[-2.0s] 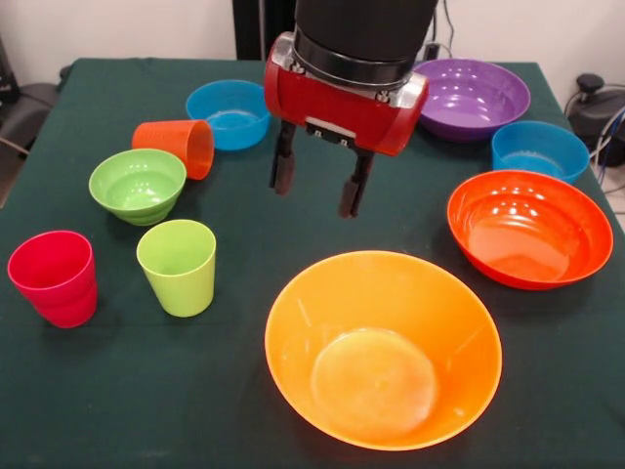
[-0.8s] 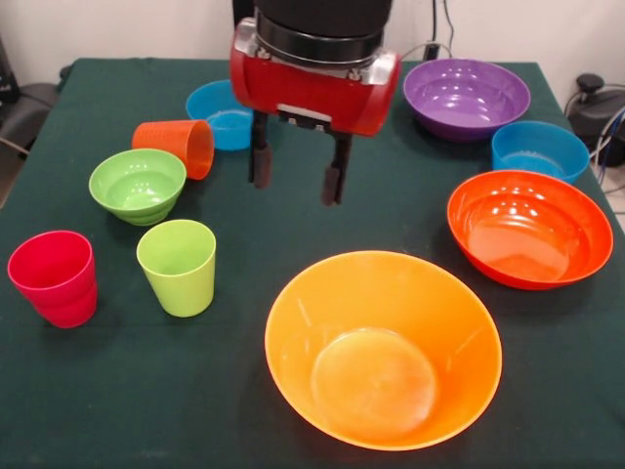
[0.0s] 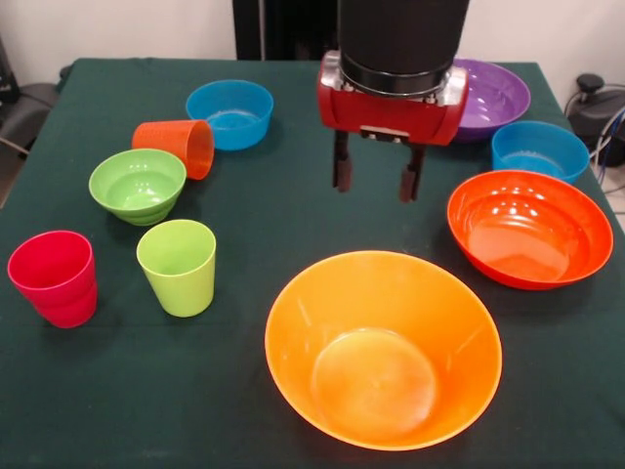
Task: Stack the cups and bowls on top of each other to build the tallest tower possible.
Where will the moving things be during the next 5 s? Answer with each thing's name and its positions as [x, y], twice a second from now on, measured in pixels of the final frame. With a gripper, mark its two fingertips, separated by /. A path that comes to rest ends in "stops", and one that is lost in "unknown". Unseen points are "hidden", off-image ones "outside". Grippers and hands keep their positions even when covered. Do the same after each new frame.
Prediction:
red-orange shallow bowl: [529, 230] [529, 230] [529, 230] [529, 230] [529, 230] [529, 230] [530, 230] [532, 231] [532, 230] [527, 226] [516, 220]
gripper: [404, 199]/[356, 191] [441, 194]/[397, 189] [474, 199]/[430, 196] [480, 214]/[437, 212] [476, 237]/[433, 234] [460, 250]/[438, 248] [454, 254]/[454, 254] [471, 250]/[441, 247] [463, 230]/[426, 227] [438, 235]/[402, 231] [435, 243]/[402, 239]

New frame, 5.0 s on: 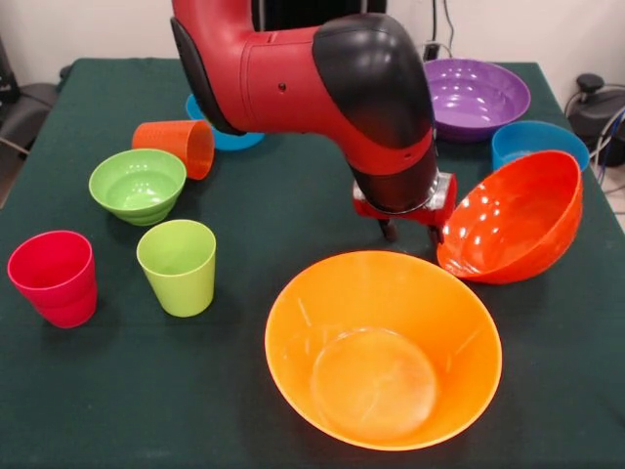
red-orange shallow bowl: [515, 220] [531, 225] [556, 239] [577, 246] [583, 248] [583, 248] [583, 248] [583, 248] [596, 248] [608, 247] [616, 224]
gripper: [434, 244]/[400, 239] [444, 242]/[410, 238] [463, 237]/[427, 234] [481, 227]/[443, 225] [496, 223]/[456, 222] [521, 218]/[482, 218] [530, 228]/[491, 228] [533, 237]/[497, 237] [525, 247]/[521, 247] [532, 243]/[532, 243] [536, 206]/[536, 206]

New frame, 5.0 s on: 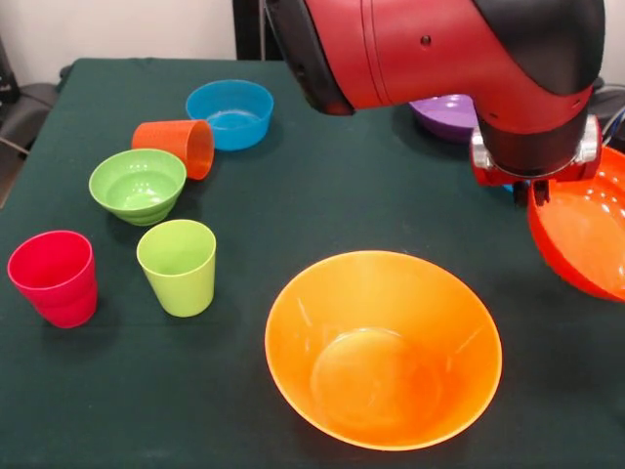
red-orange shallow bowl: [615, 224] [618, 232] [569, 292] [505, 313] [450, 319] [402, 329] [383, 341] [375, 345] [378, 347] [381, 347] [362, 349]
gripper: [536, 206]/[536, 206] [535, 208]/[535, 208] [479, 266]/[479, 266] [419, 278]/[419, 278] [372, 280]/[372, 280] [321, 291]/[321, 291] [316, 302]/[316, 302] [340, 309]/[307, 302] [353, 311]/[314, 303] [355, 307]/[315, 299] [365, 277]/[319, 270]

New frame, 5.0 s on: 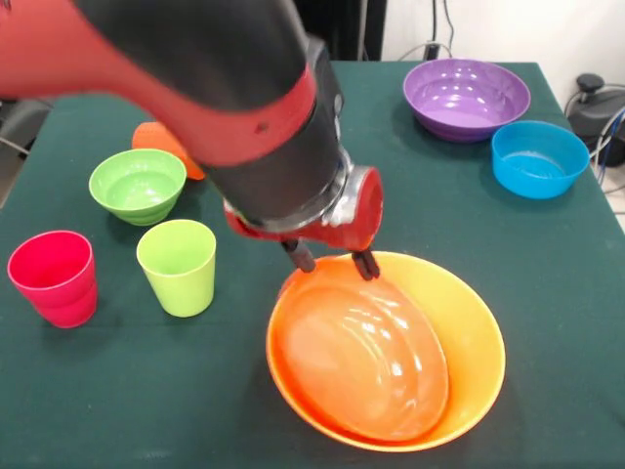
red-orange shallow bowl: [362, 349] [382, 362] stops
gripper: [363, 280]/[318, 274] [395, 246]/[341, 242] [393, 254]/[338, 248] [420, 237]/[368, 233] [468, 183]/[421, 182] [468, 148]/[426, 146] [466, 133]/[428, 131] [482, 131]/[446, 129] [508, 119]/[472, 118] [518, 121]/[481, 121] [518, 152]/[482, 152]

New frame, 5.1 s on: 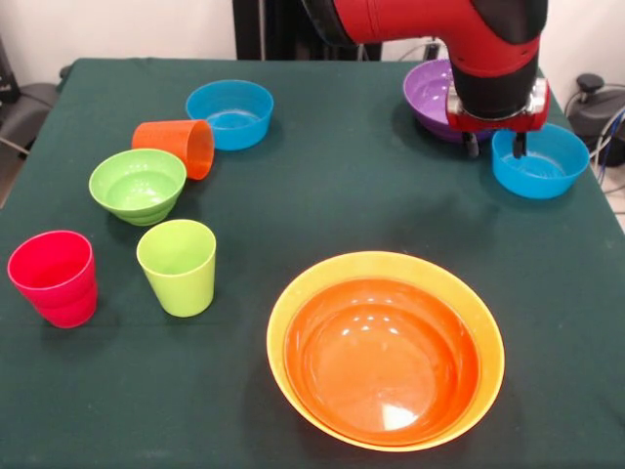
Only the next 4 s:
translucent blue bowl: [539, 159] [539, 159] [528, 158] [528, 159] [532, 178] [543, 207] [532, 253] [469, 305] [405, 336]
gripper: [518, 158]/[483, 157] [513, 162]/[480, 161] [488, 167]/[486, 167] [487, 167]/[487, 167] [486, 181]/[486, 181] [489, 205]/[489, 205] [478, 245]/[478, 245] [415, 300]/[415, 300] [351, 330]/[351, 330]

